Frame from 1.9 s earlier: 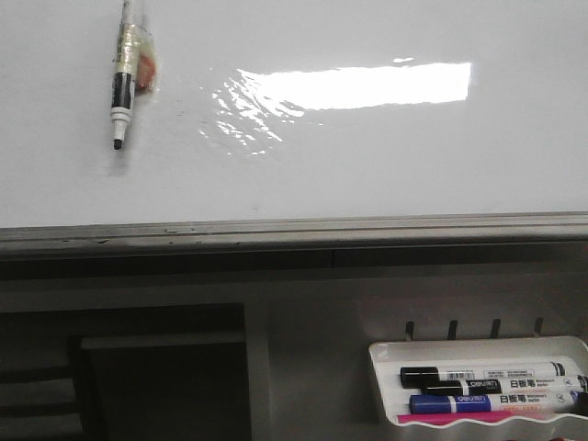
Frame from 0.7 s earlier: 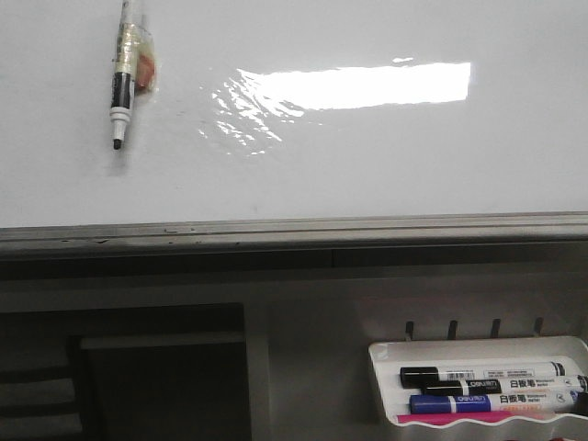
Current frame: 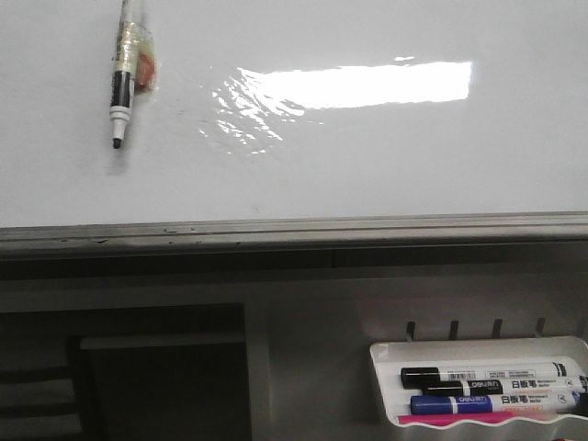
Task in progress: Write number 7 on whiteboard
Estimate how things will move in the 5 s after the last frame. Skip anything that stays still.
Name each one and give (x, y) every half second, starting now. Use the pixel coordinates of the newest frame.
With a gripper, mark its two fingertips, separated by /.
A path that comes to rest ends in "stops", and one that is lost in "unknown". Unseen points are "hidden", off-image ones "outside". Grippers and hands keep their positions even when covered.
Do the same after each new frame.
black whiteboard marker with taped red magnet: (127, 62) (127, 62) (127, 62) (127, 62) (133, 62) (162, 62) (191, 62) (260, 85) (302, 74) (326, 60) (336, 51)
left gripper: outside outside outside outside (138, 61)/(71, 80) (163, 77)/(111, 84) (188, 93)/(151, 88) (244, 134)/(215, 117) (287, 126)/(257, 109) (308, 92)/(277, 76) (310, 32)/(276, 21)
right gripper: outside outside outside outside outside outside outside (524, 0)/(509, 7) (454, 0)/(436, 34) (405, 0)/(390, 44) (394, 0)/(390, 28)

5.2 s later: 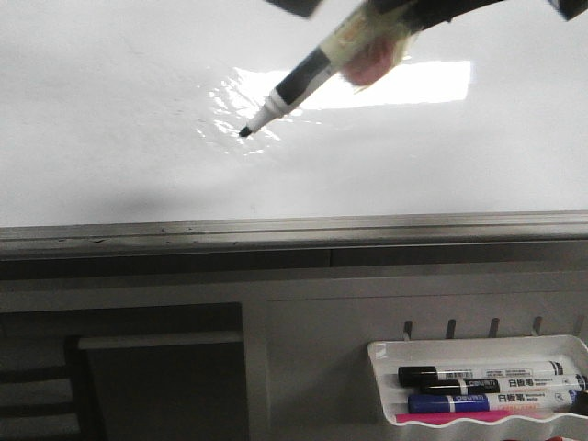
black whiteboard marker with taped red magnet: (340, 47) (363, 21) (354, 0) (334, 0) (358, 1) (425, 12) (407, 40) (386, 6) (389, 7) (388, 16) (275, 4)
left gripper: (311, 9)/(276, 0) outside outside outside outside outside outside outside (386, 64)/(335, 41) (373, 60)/(345, 46) outside
right gripper: (390, 0)/(390, 22) outside outside outside outside (468, 2)/(467, 4) (443, 9)/(452, 25) outside outside outside outside

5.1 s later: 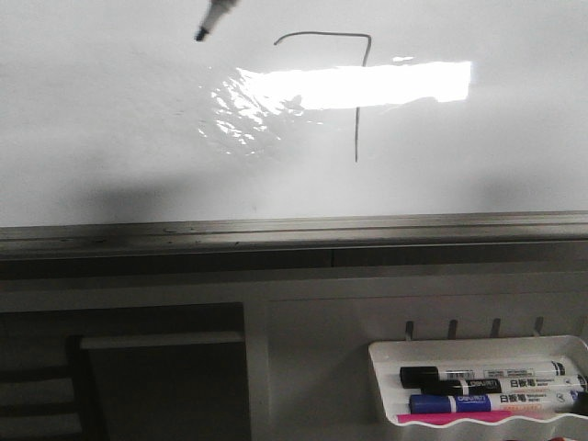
black whiteboard marker with taped red magnet: (246, 0) (110, 0) (126, 30) (135, 40) stops
left gripper: outside (118, 4)/(96, 9) (133, 64)/(111, 67) (150, 66)/(103, 75) outside outside outside outside outside outside outside

